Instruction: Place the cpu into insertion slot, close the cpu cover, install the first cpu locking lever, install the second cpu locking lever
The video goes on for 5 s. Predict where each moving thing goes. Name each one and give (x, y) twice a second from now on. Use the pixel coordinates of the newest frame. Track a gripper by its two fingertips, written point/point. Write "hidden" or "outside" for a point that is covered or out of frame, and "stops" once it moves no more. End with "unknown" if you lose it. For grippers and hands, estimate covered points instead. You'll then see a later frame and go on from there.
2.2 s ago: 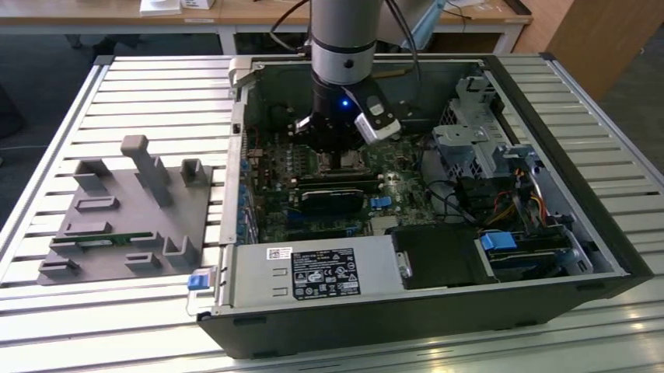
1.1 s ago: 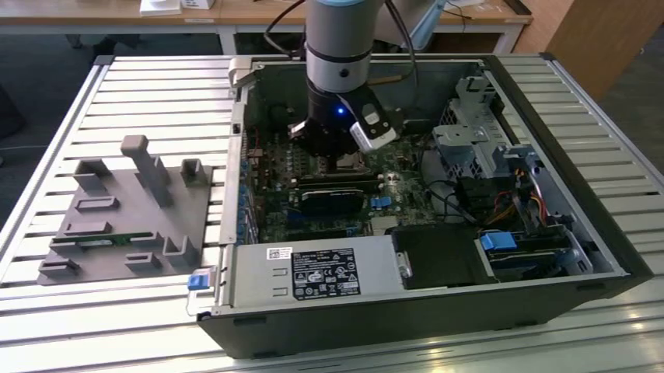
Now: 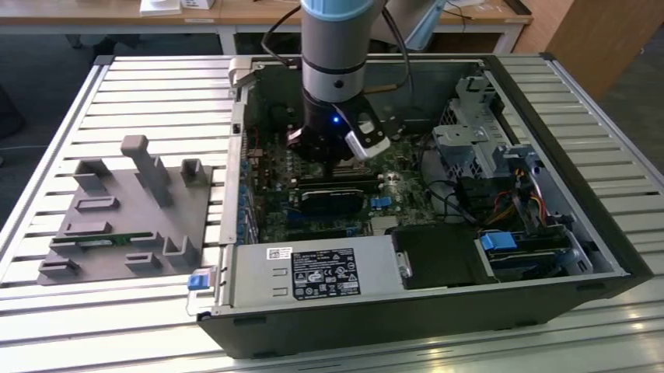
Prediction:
gripper: (327, 173)/(327, 173) (326, 176)/(325, 176) (325, 177)/(325, 177) (325, 175)/(324, 175) (325, 171)/(324, 171) (325, 164)/(324, 164) (324, 157)/(324, 157) (332, 155)/(332, 155) (338, 157)/(338, 157) stops

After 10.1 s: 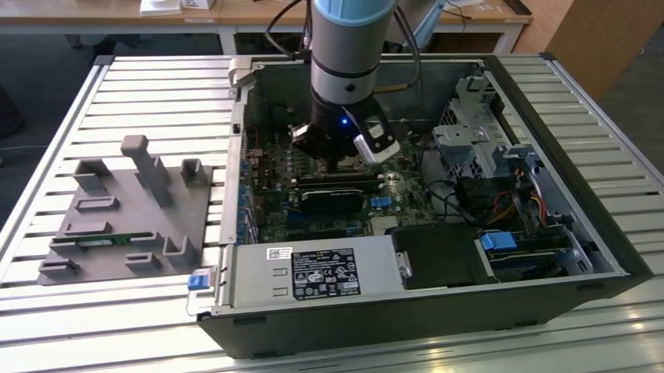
gripper: (331, 167)/(331, 168) (330, 170)/(329, 170) (328, 174)/(328, 174) (326, 175)/(326, 175) (326, 177)/(325, 177) (325, 177)/(325, 177) (325, 177)/(324, 177) (323, 176)/(323, 176) stops

